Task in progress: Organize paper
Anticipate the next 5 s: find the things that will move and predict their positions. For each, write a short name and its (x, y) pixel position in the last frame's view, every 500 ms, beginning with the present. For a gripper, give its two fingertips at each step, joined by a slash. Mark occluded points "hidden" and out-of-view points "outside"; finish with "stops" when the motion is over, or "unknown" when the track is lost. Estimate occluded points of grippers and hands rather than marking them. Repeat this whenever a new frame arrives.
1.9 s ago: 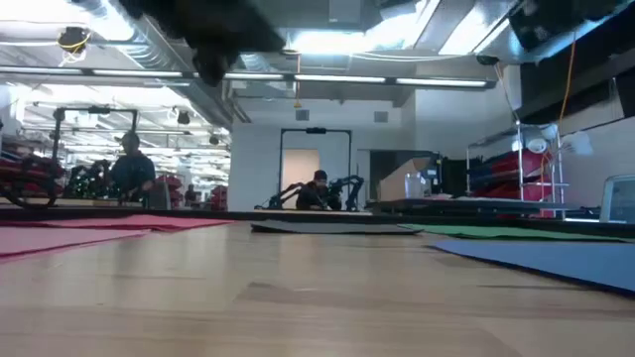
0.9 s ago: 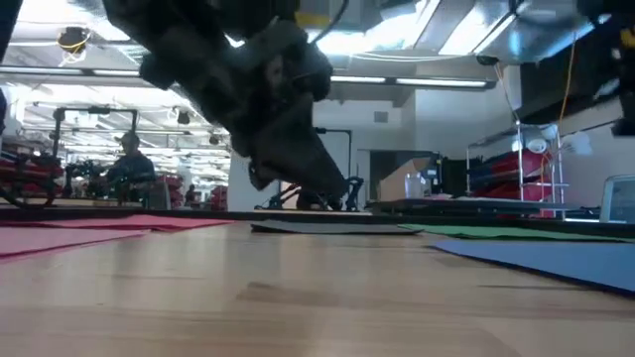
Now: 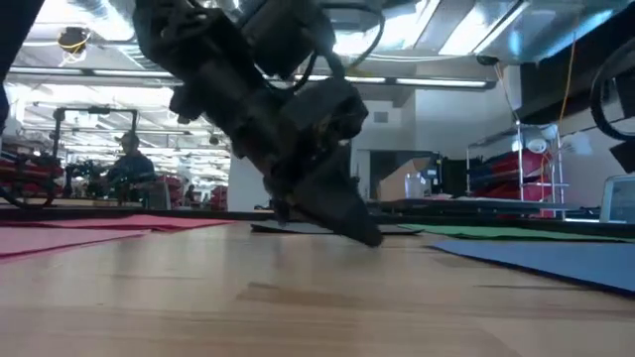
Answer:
left gripper: (377, 242)/(371, 239) (435, 248)/(428, 245) (440, 247)/(434, 244) (439, 246)/(433, 244) (439, 246)/(433, 244) (416, 252)/(410, 249) (394, 257)/(388, 253) (371, 263)/(366, 258) (434, 255)/(426, 251) (470, 266)/(460, 262) (474, 267)/(464, 263)

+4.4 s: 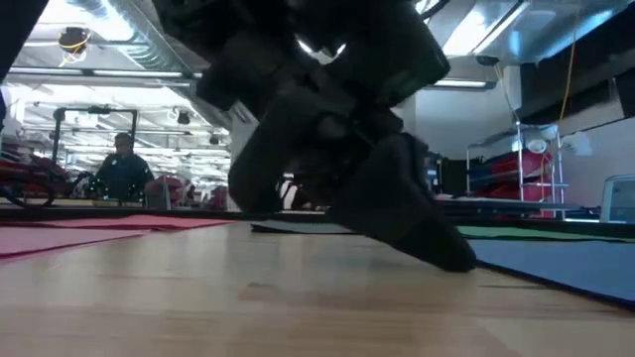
left gripper: (469, 266)/(459, 262) (474, 267)/(464, 263) (474, 266)/(464, 262) (475, 266)/(465, 262) (463, 266)/(453, 262) (442, 231)/(434, 227) (422, 172)/(415, 170) (423, 184)/(417, 182) (430, 212)/(425, 211) (442, 232)/(436, 230) (447, 236)/(441, 234)

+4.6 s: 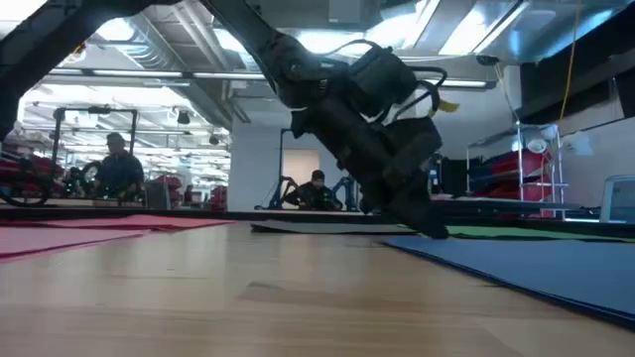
blue paper stack: (546, 268) (546, 268) (546, 268) (541, 265) (528, 259) (520, 254) (528, 253) (536, 269) stops
left gripper: (444, 236)/(439, 234) (447, 236)/(441, 234) (450, 237)/(444, 235) (452, 231)/(446, 229) (453, 217)/(447, 215) (451, 201)/(445, 199) (437, 178)/(432, 178) (401, 188)/(396, 185) (370, 228)/(370, 223) (339, 268)/(343, 261) (370, 268)/(370, 261)

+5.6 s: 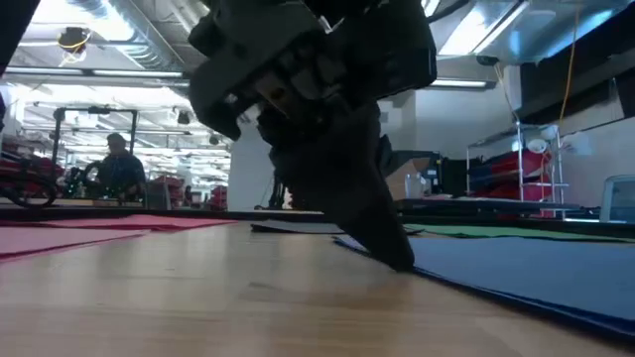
blue paper stack: (531, 273) (525, 279) (506, 288) (498, 289) (492, 290) stops
left gripper: (406, 268)/(402, 262) (400, 268)/(398, 262) (372, 270)/(374, 263) (323, 208)/(326, 203) (242, 166)/(245, 163) (155, 213)/(160, 211) (148, 235)/(154, 233) (126, 227)/(134, 225) (94, 212)/(105, 211) (62, 198)/(76, 196) (4, 268)/(10, 263)

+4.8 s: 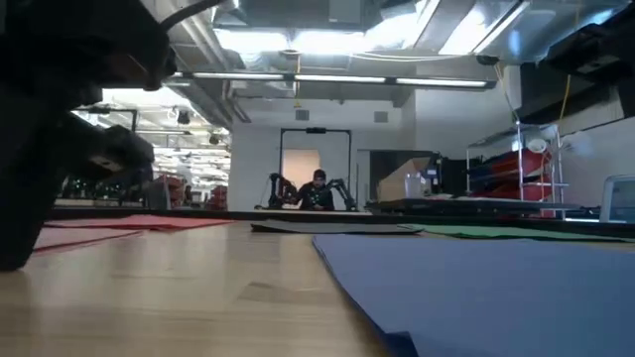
pink paper stack: (43, 240) (43, 239) (43, 239) (43, 239) (42, 239) (42, 238) (44, 238) (45, 239) (48, 240) (62, 245) (71, 249)
left gripper: (6, 268)/(16, 263) (0, 268)/(0, 263) outside outside outside outside outside outside outside (0, 263)/(0, 259) (0, 263)/(0, 259)

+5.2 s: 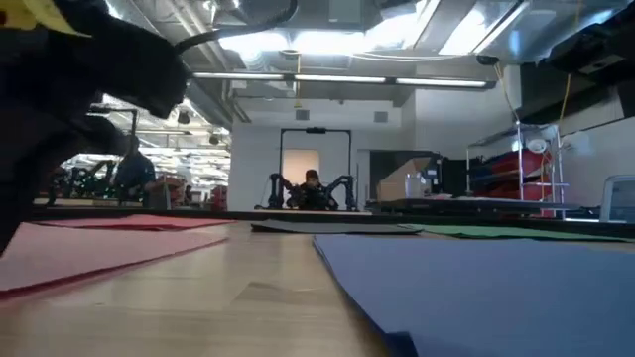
dark gray paper stack: (333, 228) (333, 228) (333, 228) (333, 228) (333, 228) (333, 228) (333, 228) (335, 228) (334, 229) (325, 230) (319, 230)
left gripper: (0, 263)/(0, 258) (90, 193)/(103, 191) (151, 130)/(157, 129) (171, 89)/(170, 88) (222, 125)/(218, 122) (288, 186)/(285, 183) (301, 217)/(301, 215) (293, 230)/(296, 228) (291, 232)/(294, 230) (281, 222)/(284, 220) (283, 190)/(286, 188)
right gripper: outside (621, 120)/(627, 121) (582, 109)/(587, 110) (557, 96)/(562, 97) (501, 106)/(505, 108) (465, 123)/(468, 126) (461, 127)/(464, 130) (461, 127)/(464, 130) (461, 127)/(464, 130) (461, 123)/(464, 126) (437, 160)/(441, 163)

